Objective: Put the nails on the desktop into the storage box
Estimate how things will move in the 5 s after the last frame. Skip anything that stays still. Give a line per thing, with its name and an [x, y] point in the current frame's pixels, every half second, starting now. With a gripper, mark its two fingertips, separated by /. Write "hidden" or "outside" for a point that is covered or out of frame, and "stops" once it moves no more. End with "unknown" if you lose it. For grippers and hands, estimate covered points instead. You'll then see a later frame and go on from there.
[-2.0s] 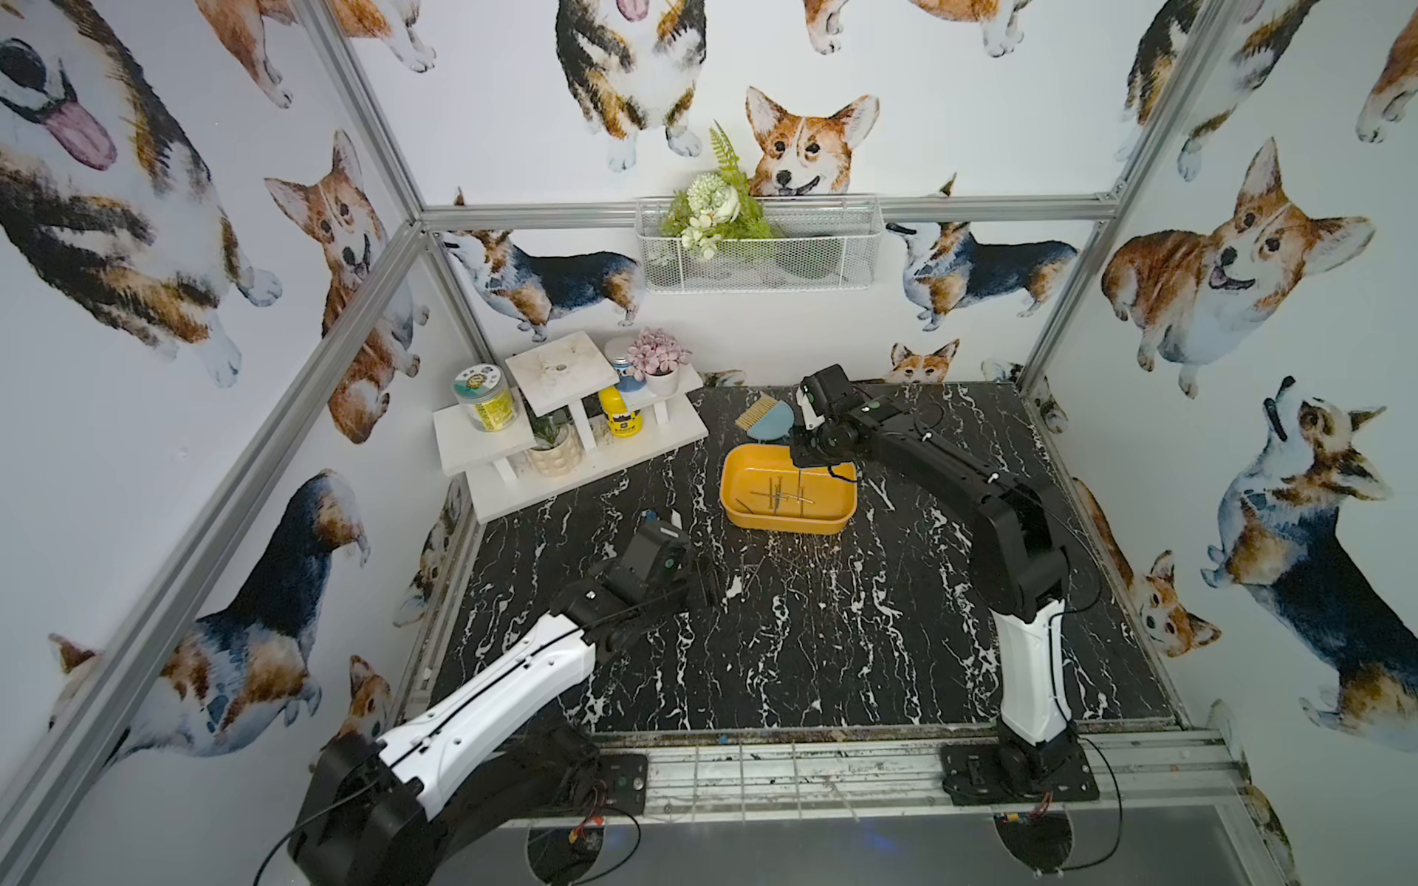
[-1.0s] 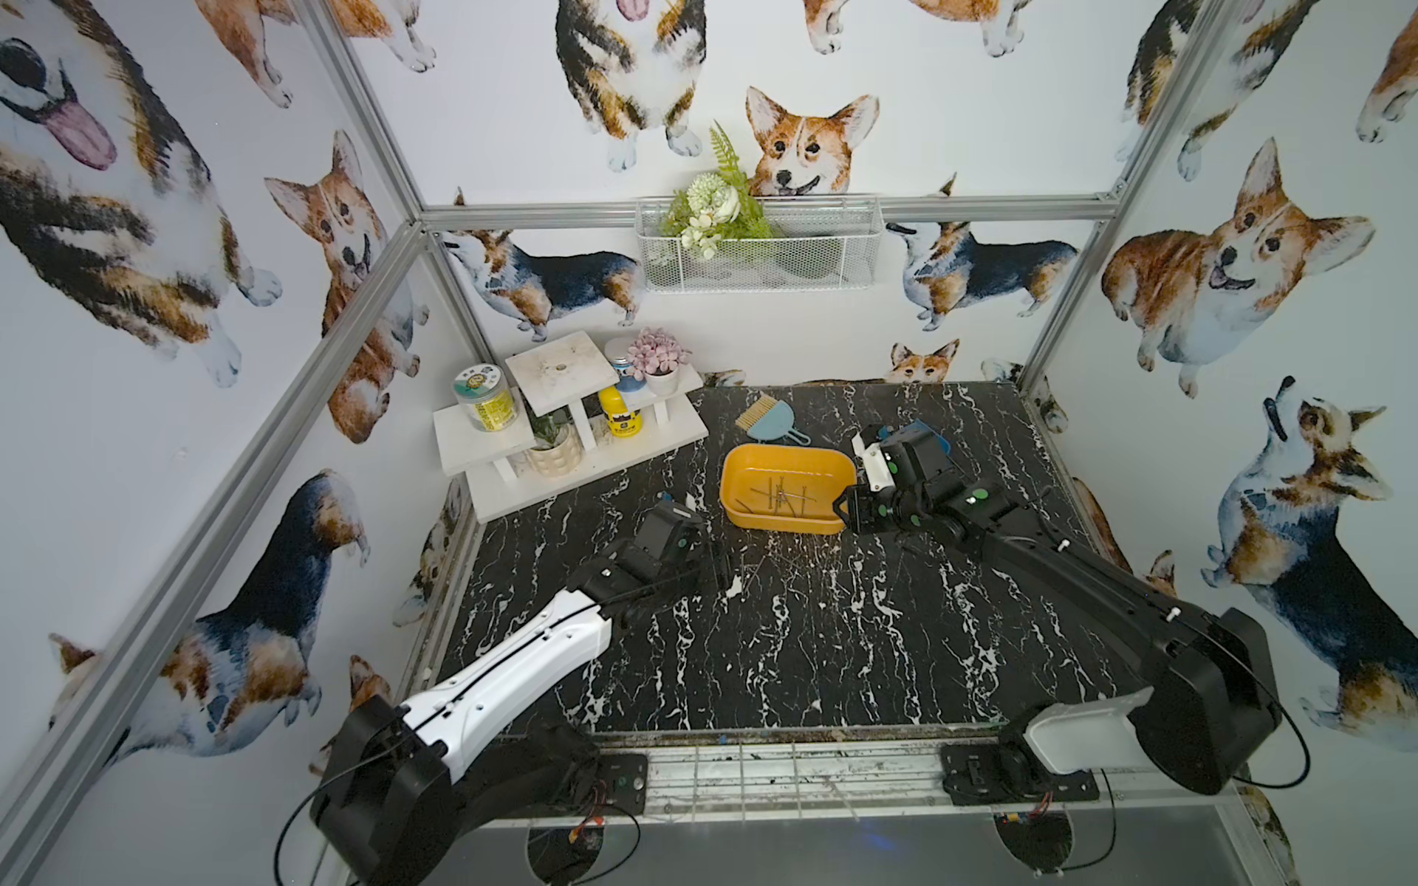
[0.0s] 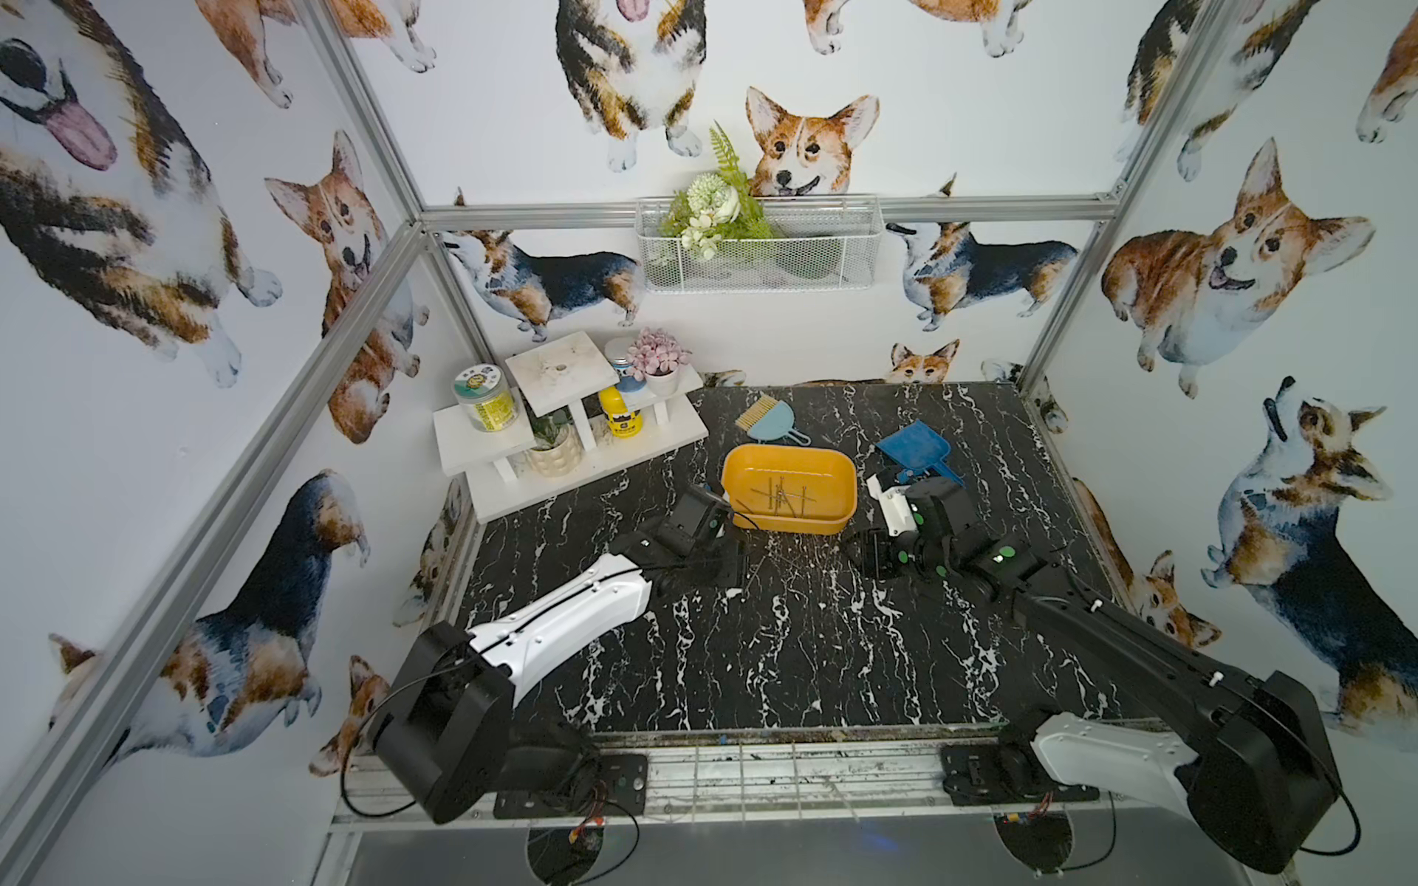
left gripper: [736, 554]/[742, 580] [751, 556]/[762, 576] [761, 553]/[772, 570] [769, 552]/[779, 567] [772, 553]/[780, 567] [772, 554]/[779, 566] [768, 554]/[773, 560] [765, 554]/[771, 562] [760, 554]/[769, 567] stops

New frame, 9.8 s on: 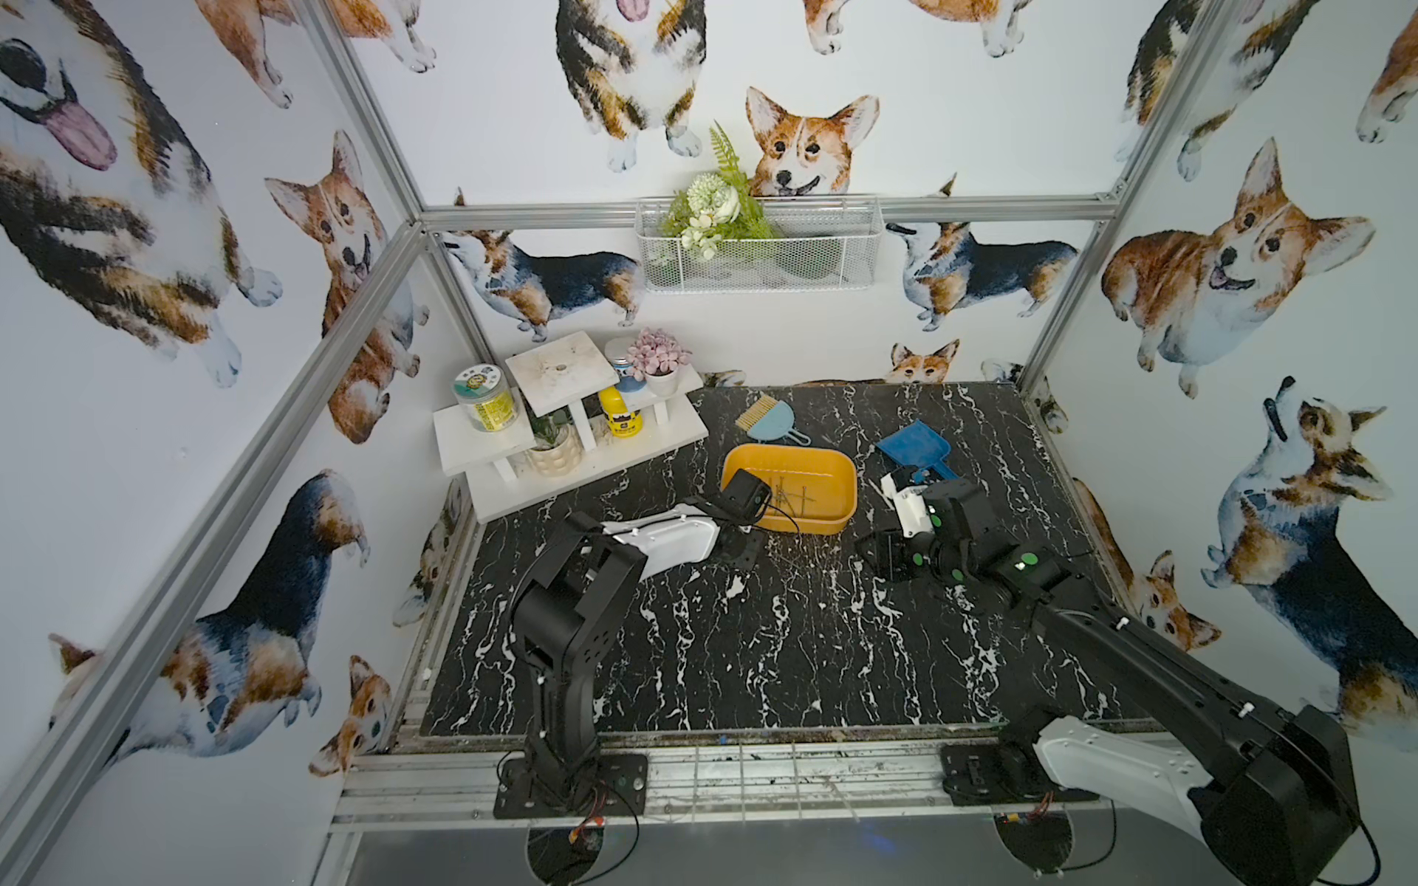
thin metal nail: hidden hidden hidden [733, 552] [733, 552] hidden hidden hidden hidden hidden [756, 503]
left gripper: [738, 547]/[749, 567] [735, 555]/[746, 573] [728, 563]/[739, 582] [723, 560]/[734, 580] [724, 549]/[736, 569] [725, 547]/[736, 566] [727, 547]/[735, 562] [729, 552]/[733, 558] [729, 552]/[733, 557] [733, 547]/[737, 552] [751, 504]/[755, 509]

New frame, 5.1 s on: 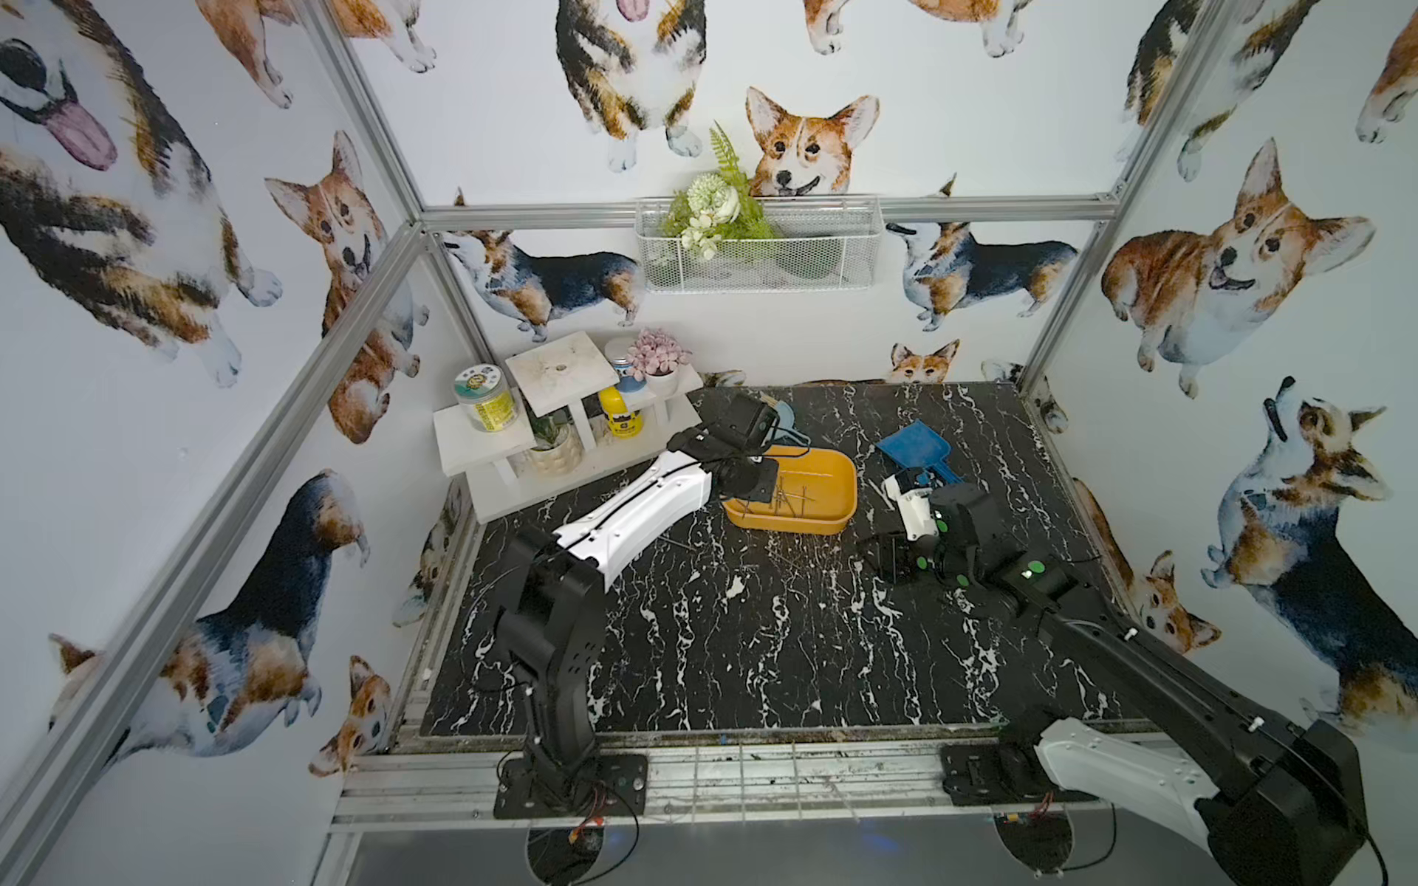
left gripper: [753, 498]/[758, 503] [768, 477]/[777, 481] [755, 478]/[773, 484] [718, 508]/[732, 523] [681, 553]/[688, 580] [667, 572]/[676, 601] stops
right gripper: [864, 549]/[873, 571] [865, 552]/[874, 574] [849, 546]/[860, 567] [810, 543]/[823, 563] [770, 552]/[783, 571] [758, 553]/[771, 571] [759, 552]/[771, 566] [761, 553]/[770, 564] [763, 555]/[769, 561] [761, 559]/[766, 563] [749, 570]/[753, 575]

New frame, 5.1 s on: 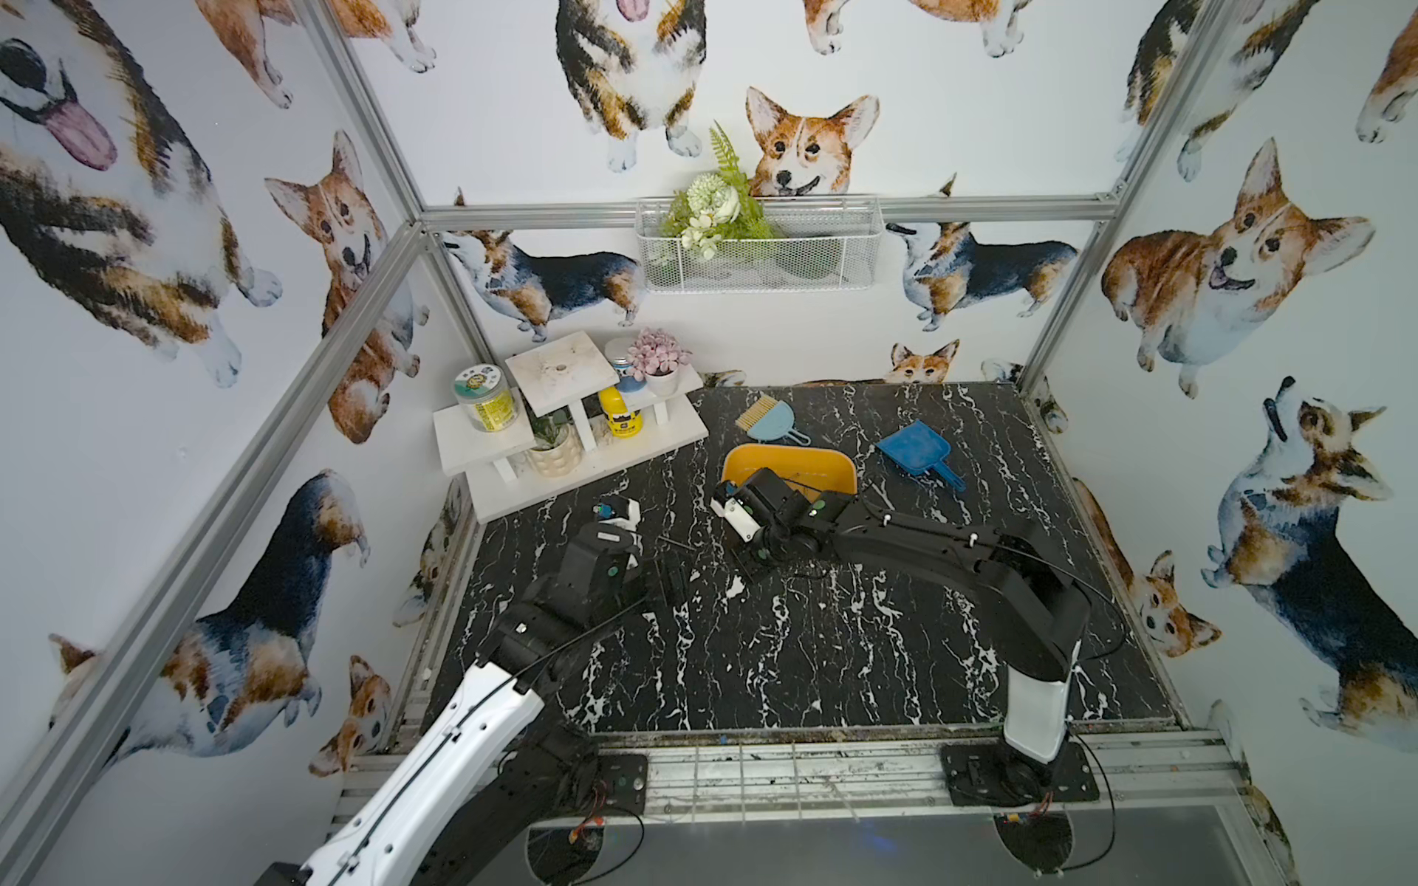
left gripper: [669, 574]/[678, 602] [671, 569]/[680, 598] [678, 559]/[687, 588] [675, 545]/[684, 574] [661, 528]/[670, 554] [653, 524]/[665, 544] [647, 522]/[660, 537] [647, 529]/[659, 544] [647, 532]/[658, 547] [652, 529]/[663, 544] [657, 526]/[668, 541]
right gripper: [744, 574]/[749, 578] [738, 554]/[742, 558] [767, 489]/[773, 494] [773, 474]/[784, 484] [782, 478]/[795, 494] [791, 506]/[805, 525] [798, 530]/[813, 550] [801, 536]/[816, 556] stops

